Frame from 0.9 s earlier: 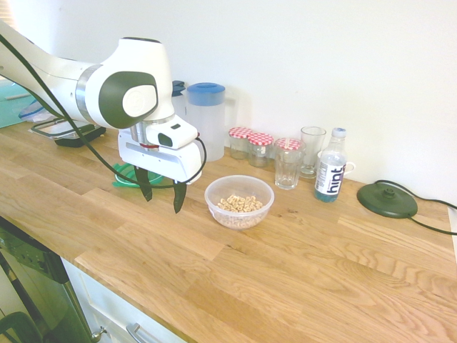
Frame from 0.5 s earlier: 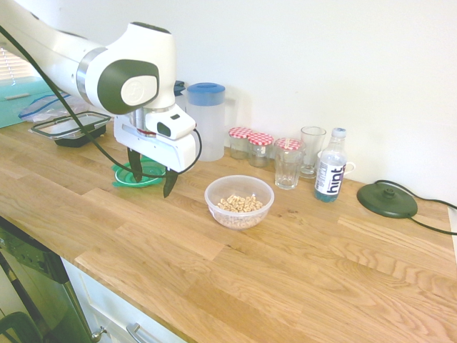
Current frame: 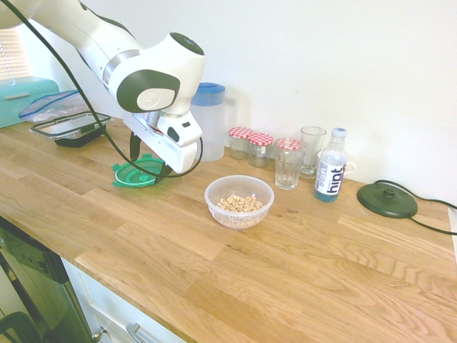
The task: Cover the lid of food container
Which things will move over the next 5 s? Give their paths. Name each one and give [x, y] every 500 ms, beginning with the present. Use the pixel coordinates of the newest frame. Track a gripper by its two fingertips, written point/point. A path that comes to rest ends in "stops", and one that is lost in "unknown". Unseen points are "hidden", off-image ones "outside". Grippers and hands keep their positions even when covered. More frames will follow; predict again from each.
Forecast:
green lid with white handle: [140, 172] [140, 172] [140, 172] [139, 171] [139, 171] [137, 171] [131, 165] [123, 157] [140, 146] [197, 126] [259, 135]
gripper: [158, 182]/[137, 162] [162, 175]/[142, 156] [162, 181]/[143, 163] [159, 182]/[142, 161] [155, 183]/[141, 161] [151, 184]/[142, 170] [147, 184]/[143, 178] [144, 168]/[144, 167] [152, 136]/[151, 136] [219, 112]/[217, 112] [275, 110]/[274, 111]

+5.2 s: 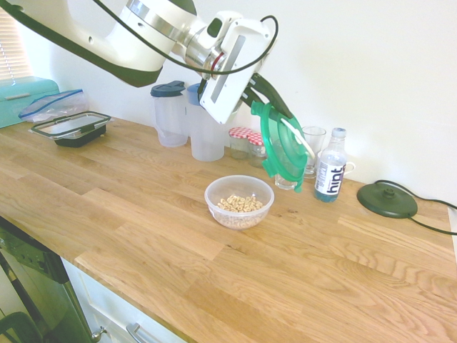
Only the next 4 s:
green lid with white handle: [283, 145] [269, 155] [256, 165] [253, 174] [248, 176] [242, 177] [237, 178] [234, 183] [231, 189]
gripper: [287, 115]/[286, 116] [259, 117]/[259, 118] [253, 137]/[252, 138] [247, 150]/[246, 151] [243, 151]/[242, 152] [237, 150]/[236, 151] [230, 151]/[229, 155] [215, 164]/[207, 178] [205, 156]/[187, 168]

